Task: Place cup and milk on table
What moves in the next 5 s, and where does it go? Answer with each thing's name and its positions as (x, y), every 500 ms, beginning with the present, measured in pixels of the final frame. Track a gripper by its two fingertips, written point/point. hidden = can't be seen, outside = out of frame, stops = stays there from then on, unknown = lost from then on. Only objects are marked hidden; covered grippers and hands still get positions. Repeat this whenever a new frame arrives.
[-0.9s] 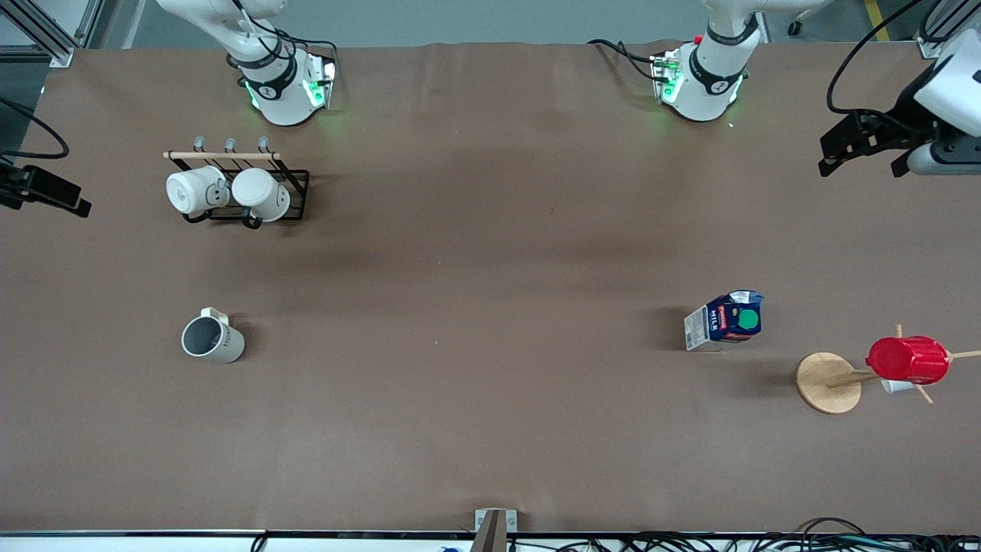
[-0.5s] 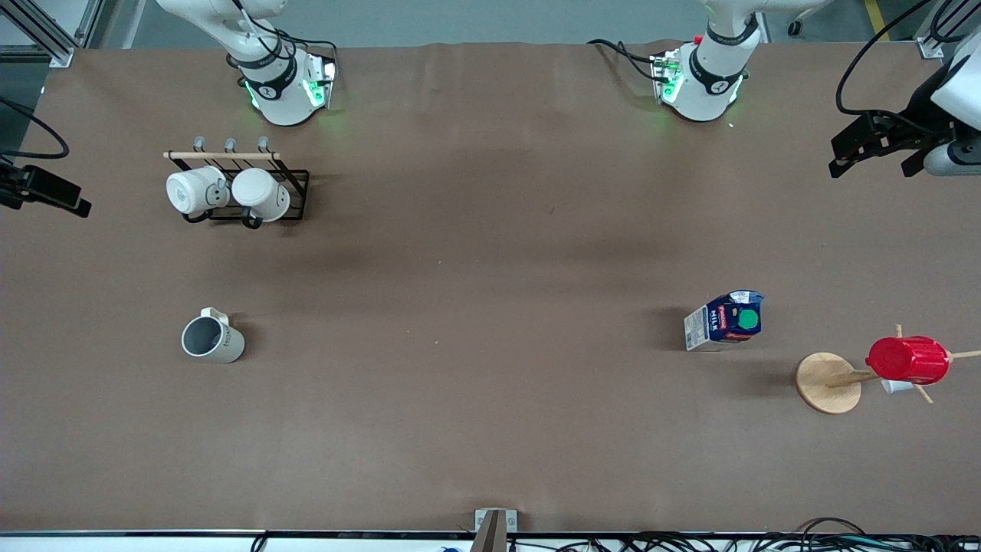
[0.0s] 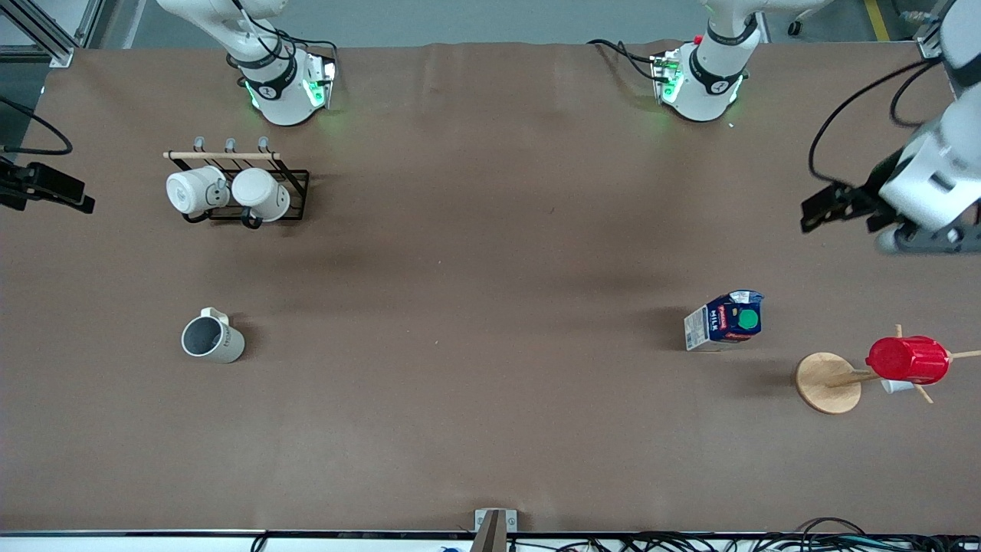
grey mug: (212, 337) (212, 337) (212, 337) (212, 337) (215, 337) (264, 333) (350, 326) (435, 319) (487, 312) (493, 306) (495, 304)
blue and white milk carton: (723, 320) (723, 320) (723, 320) (725, 319) (731, 314) (719, 307) (692, 298) (665, 290) (612, 288) (558, 286) (533, 284)
robot's left gripper: (805, 228)/(866, 227) (744, 304)/(794, 302) (722, 322)/(767, 319) (724, 318)/(755, 317) (733, 318)/(747, 317) (740, 304)/(754, 304) (733, 301)/(747, 300) (684, 288)/(698, 287) (605, 287)/(619, 285) (547, 287)/(559, 286) (531, 280)/(545, 279)
robot's right gripper: (29, 205)/(91, 207) (106, 283)/(157, 281) (144, 324)/(190, 316) (163, 350)/(206, 341) (186, 348)/(203, 344) (199, 341)/(201, 340) (285, 339)/(287, 338) (414, 318)/(416, 318) (467, 313)/(469, 313) (476, 304)/(478, 304) (470, 304)/(484, 304)

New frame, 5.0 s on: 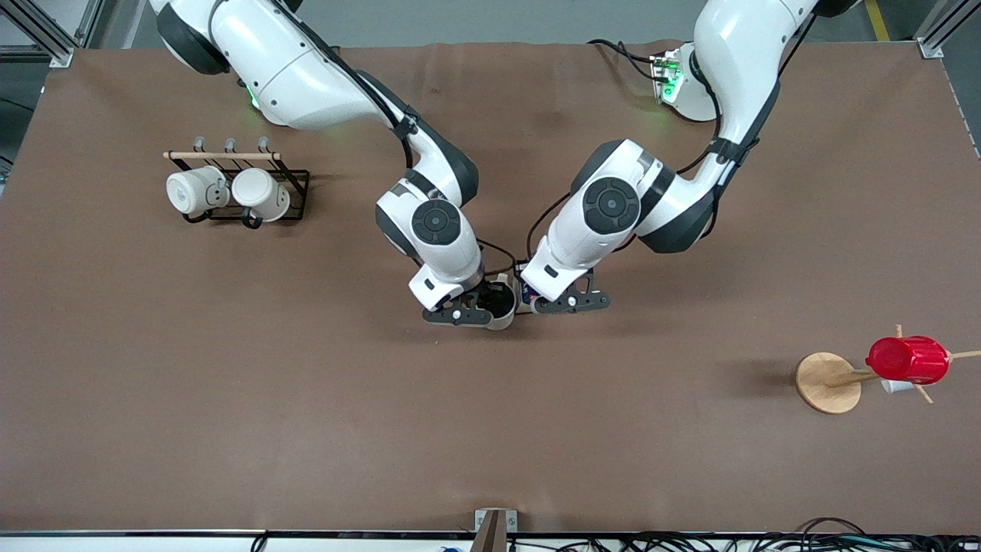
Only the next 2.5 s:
robot's left gripper: (532, 281)/(545, 280) (523, 281)/(552, 279) (542, 295)/(590, 289) (675, 288)/(733, 278) (779, 223)/(849, 222) (792, 184)/(857, 185)
robot's right gripper: (470, 304)/(483, 304) (439, 297)/(481, 300) (283, 300)/(335, 310) (92, 263)/(153, 279) (14, 205)/(76, 216) (19, 203)/(81, 213)

